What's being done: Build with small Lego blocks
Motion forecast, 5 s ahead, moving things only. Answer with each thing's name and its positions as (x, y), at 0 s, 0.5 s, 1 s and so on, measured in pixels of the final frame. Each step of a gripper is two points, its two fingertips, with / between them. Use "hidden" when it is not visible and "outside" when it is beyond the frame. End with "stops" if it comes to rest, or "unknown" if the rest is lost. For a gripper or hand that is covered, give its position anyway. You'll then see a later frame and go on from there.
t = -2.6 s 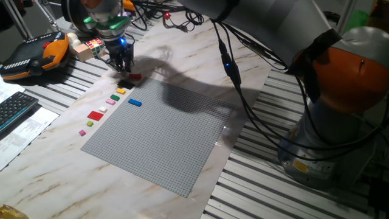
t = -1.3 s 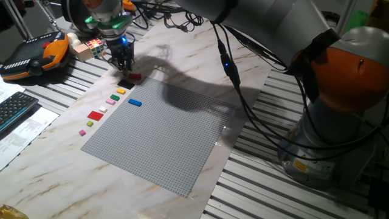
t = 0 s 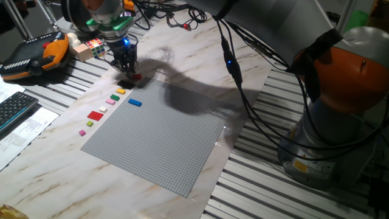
gripper: (130, 76)/(133, 73) (131, 76)/(134, 73) (132, 74)/(134, 71) (133, 72)/(135, 69) (135, 70)/(137, 68) (136, 70)/(138, 67) (134, 68)/(136, 65) (131, 73)/(133, 70) (131, 75)/(133, 71) (134, 77)/(136, 72) (136, 78)/(138, 73)

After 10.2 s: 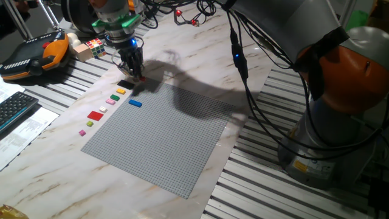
long red Lego brick: (139, 77) (141, 85) (143, 92) (142, 98) (141, 99) stops
gripper: (137, 79)/(139, 77) (139, 86)/(141, 84) (141, 94)/(144, 91) (139, 99)/(142, 97) (138, 101)/(141, 98) stops

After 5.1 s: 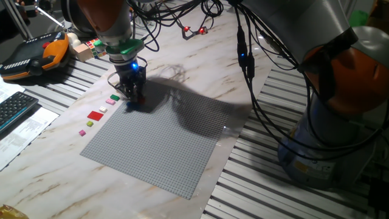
gripper: (135, 101)/(140, 97) (134, 100)/(140, 95) (137, 98)/(137, 98) (137, 99)/(137, 99) (138, 101)/(138, 101) (138, 96)/(138, 96) (131, 87)/(134, 84) (123, 86)/(131, 78) (121, 84)/(129, 77) (122, 87)/(130, 79) (123, 89)/(131, 81)

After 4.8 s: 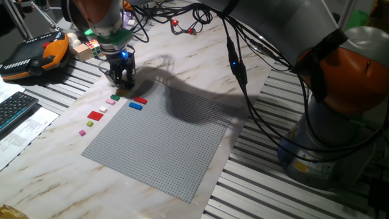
gripper: (123, 88)/(130, 80) (123, 89)/(131, 82) (123, 90)/(130, 83) (123, 91)/(130, 84) (124, 91)/(129, 86) (124, 91)/(129, 86) (126, 90)/(131, 85) (124, 83)/(126, 81) (124, 83)/(127, 80) (120, 84)/(124, 79) (120, 76)/(124, 70)

